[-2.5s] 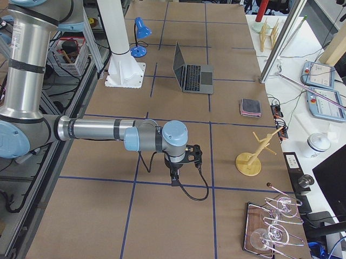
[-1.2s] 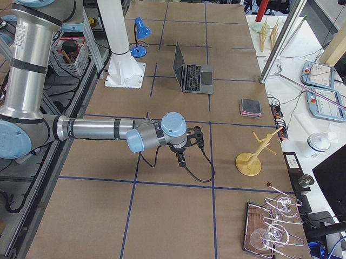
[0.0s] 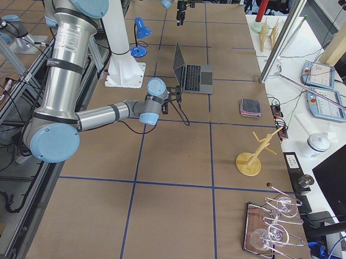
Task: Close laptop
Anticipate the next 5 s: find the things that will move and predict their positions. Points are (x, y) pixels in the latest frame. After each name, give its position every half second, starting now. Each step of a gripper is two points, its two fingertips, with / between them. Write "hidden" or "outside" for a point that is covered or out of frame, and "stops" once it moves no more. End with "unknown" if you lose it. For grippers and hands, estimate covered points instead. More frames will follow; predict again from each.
left gripper: (166, 114)/(165, 113) (163, 100)/(162, 98) (159, 85)/(158, 84) (158, 77)/(158, 76) (160, 75)/(159, 74) (162, 74)/(162, 72) (168, 72)/(168, 71) (174, 71)/(174, 69) (180, 72)/(180, 70) (186, 76)/(185, 74) (190, 81)/(190, 79)
right gripper: (178, 25)/(182, 25) (173, 35)/(176, 35) (168, 45)/(170, 45) (167, 50)/(169, 50) (171, 49)/(172, 49) (174, 49)/(175, 48) (177, 48)/(178, 47) (179, 48)/(180, 47) (184, 48)/(184, 47) (189, 52)/(190, 50) (195, 57)/(195, 55)

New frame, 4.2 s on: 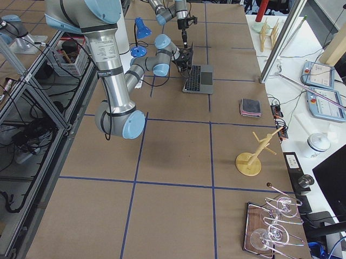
left gripper: (182, 72)/(182, 71) (187, 77)/(187, 76) (192, 83)/(191, 81) (194, 87)/(194, 86) (196, 93)/(195, 92) (198, 111)/(198, 109) (200, 128)/(200, 127) (201, 146)/(201, 144) (191, 162)/(190, 160) (181, 176)/(181, 174) (177, 180)/(177, 178)
right gripper: (185, 48)/(186, 47) (191, 53)/(192, 52) (197, 58)/(197, 57) (199, 60)/(199, 58) (200, 60)/(200, 59) outside outside outside outside outside outside

